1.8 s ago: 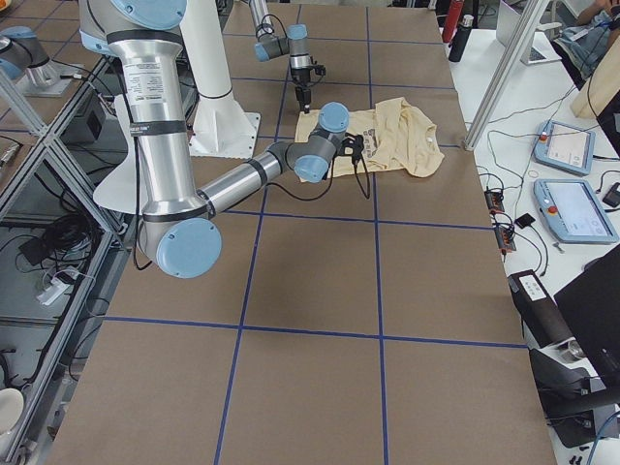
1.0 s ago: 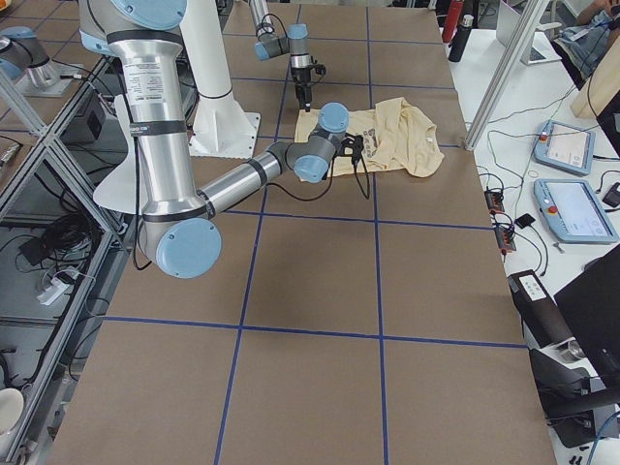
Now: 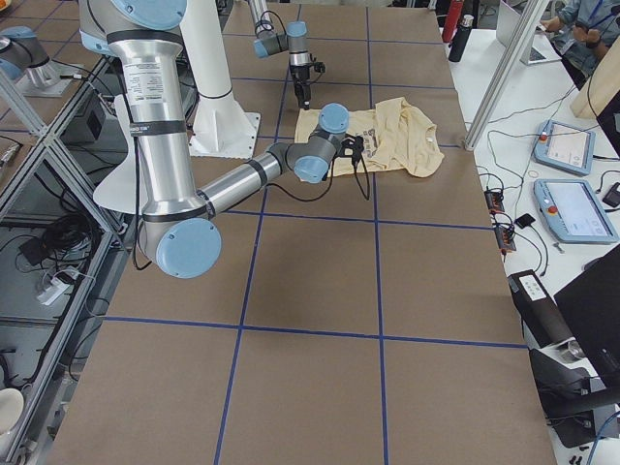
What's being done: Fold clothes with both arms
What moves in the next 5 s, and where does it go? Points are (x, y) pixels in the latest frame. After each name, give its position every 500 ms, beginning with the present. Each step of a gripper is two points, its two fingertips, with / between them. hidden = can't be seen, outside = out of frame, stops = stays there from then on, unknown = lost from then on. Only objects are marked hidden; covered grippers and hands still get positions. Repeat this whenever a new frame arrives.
robot's right gripper: (327, 152)/(323, 176) (327, 152)/(322, 175) (327, 152)/(322, 176) (327, 152)/(322, 176) (327, 152)/(322, 175) (327, 152)/(322, 175) (326, 152)/(322, 175) (322, 151)/(317, 174) (308, 153)/(304, 174) (298, 156)/(295, 177) (301, 159)/(298, 179)

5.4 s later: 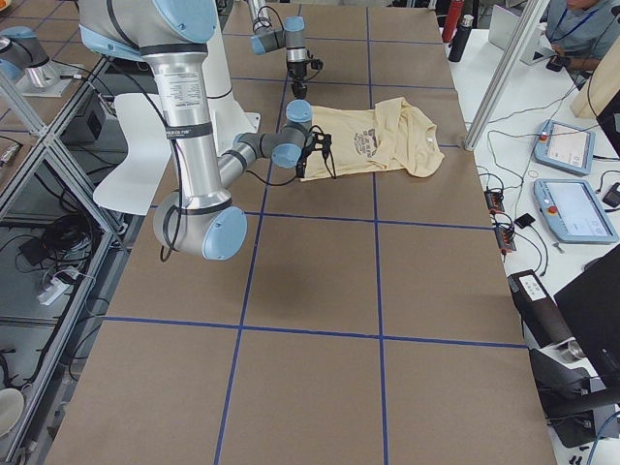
robot's right gripper: (305, 157)/(302, 177) (306, 158)/(304, 177) (306, 162)/(303, 180) (305, 166)/(303, 179) (306, 166)/(304, 178) (306, 167)/(304, 180) (306, 167)/(304, 180) (306, 168)/(304, 180) (305, 171)/(304, 177) (304, 173)/(304, 173) (299, 169)/(299, 169)

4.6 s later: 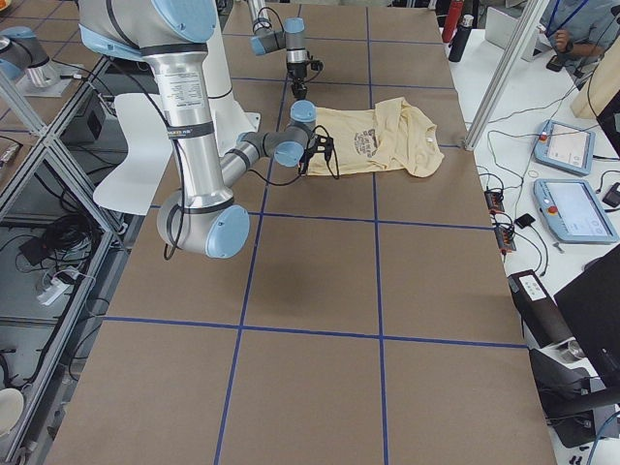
pale yellow T-shirt: (369, 139) (366, 141) (357, 145) (340, 147) (324, 144) (315, 143) (324, 144) (332, 145) (339, 144) (343, 141) (345, 138)
robot's left gripper: (300, 109)/(300, 110) (300, 108)/(300, 108) (295, 108)/(295, 108) (272, 108)/(272, 108) (255, 100)/(255, 100) (248, 91)/(248, 91) (257, 85)/(257, 85) (285, 79)/(285, 79) (318, 77)/(318, 77) (341, 75)/(341, 75) (344, 75)/(345, 75)
robot's right gripper: (304, 173)/(304, 173) (297, 169)/(297, 169) (283, 176)/(283, 176) (267, 185)/(267, 185) (254, 179)/(254, 179) (245, 170)/(245, 170) (265, 159)/(265, 159) (301, 148)/(301, 148) (334, 142)/(334, 142) (355, 144)/(355, 144) (365, 143)/(365, 143)

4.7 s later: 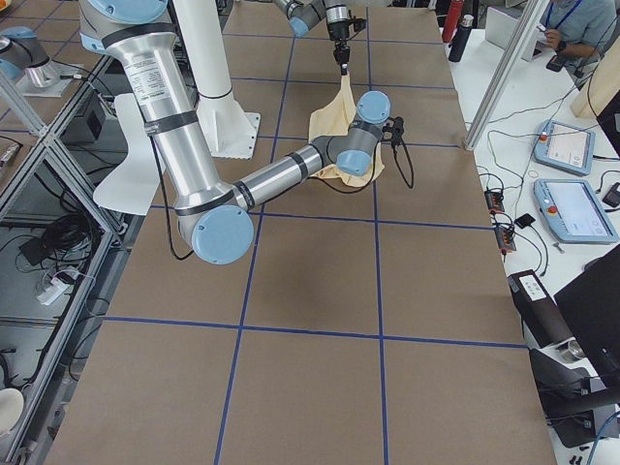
robot's left gripper: (344, 76)/(344, 76) (341, 72)/(342, 72) (330, 60)/(330, 60) (334, 70)/(334, 70) (348, 85)/(348, 85) (353, 92)/(354, 92) (358, 99)/(358, 99) (366, 104)/(366, 104) (370, 106)/(371, 106) (373, 106)/(373, 106) (371, 104)/(376, 106)
robot's right gripper: (361, 144)/(361, 144) (364, 142)/(364, 142) (354, 137)/(354, 137) (356, 142)/(356, 142) (364, 150)/(364, 151) (370, 158)/(370, 158) (371, 166)/(371, 166) (375, 168)/(375, 169) (377, 172)/(377, 172) (379, 175)/(379, 175) (383, 169)/(381, 177)

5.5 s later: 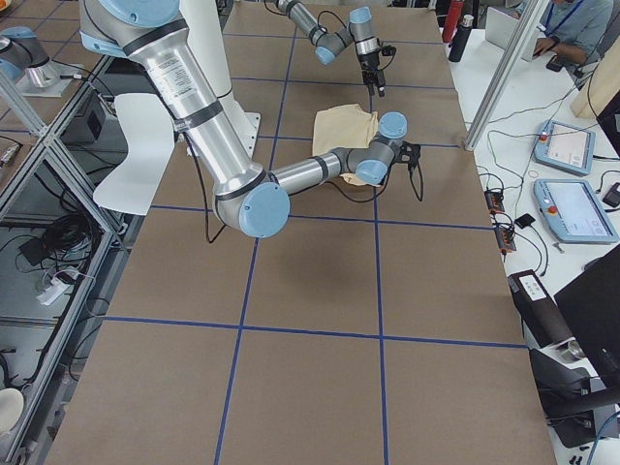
pale yellow T-shirt: (348, 145) (348, 145) (348, 145) (348, 145) (348, 145) (346, 146) (343, 146) (336, 148) (327, 150) (319, 153) (312, 156)
robot's left gripper: (372, 96)/(381, 98) (372, 93)/(380, 94) (371, 92)/(380, 92) (371, 92)/(379, 92) (371, 91)/(379, 92) (371, 91)/(379, 92) (371, 91)/(379, 91) (371, 91)/(379, 91) (369, 91)/(378, 91) (368, 90)/(376, 90) (355, 96)/(362, 96)
robot's right gripper: (385, 160)/(380, 181) (372, 164)/(367, 185) (361, 168)/(356, 188) (359, 168)/(354, 187) (357, 175)/(357, 180) (358, 174)/(358, 175) (346, 171)/(346, 172) (311, 166)/(311, 167) (284, 156)/(284, 157) (277, 149)/(276, 156) (311, 137)/(308, 160)

